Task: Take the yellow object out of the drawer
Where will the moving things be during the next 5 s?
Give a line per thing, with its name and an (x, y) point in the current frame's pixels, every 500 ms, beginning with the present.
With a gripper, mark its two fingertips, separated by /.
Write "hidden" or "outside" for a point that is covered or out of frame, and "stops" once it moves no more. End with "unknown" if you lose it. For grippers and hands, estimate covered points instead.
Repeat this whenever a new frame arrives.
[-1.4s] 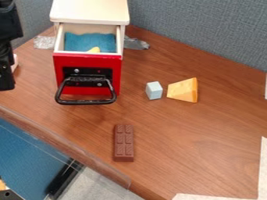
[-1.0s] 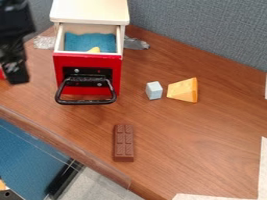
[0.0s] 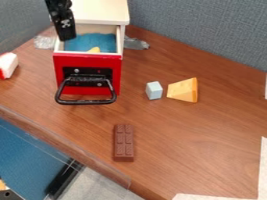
yellow toy banana: (88, 55) (88, 55) (88, 55) (88, 55) (88, 56) (86, 64) (86, 64) (86, 62) (79, 41) (44, 27) (14, 46)
red drawer with black handle: (88, 62) (88, 62) (88, 62) (88, 62) (88, 63) (86, 69) stops
black robot gripper: (68, 40)/(61, 25) (79, 38)/(69, 25) (94, 50)/(83, 36) (98, 52)/(87, 40) (99, 53)/(88, 42) (99, 64)/(89, 52) (96, 67)/(88, 56) (95, 64)/(88, 57) (91, 46)/(84, 38) (57, 32)/(50, 23) (27, 51)/(20, 43)

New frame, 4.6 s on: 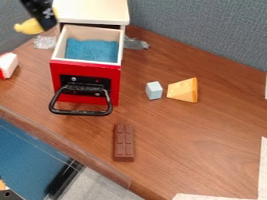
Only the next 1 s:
yellow toy banana: (37, 24) (8, 52) (3, 79)
black robot gripper: (50, 29)/(43, 20) (22, 57)/(14, 49) (16, 83)/(9, 75)

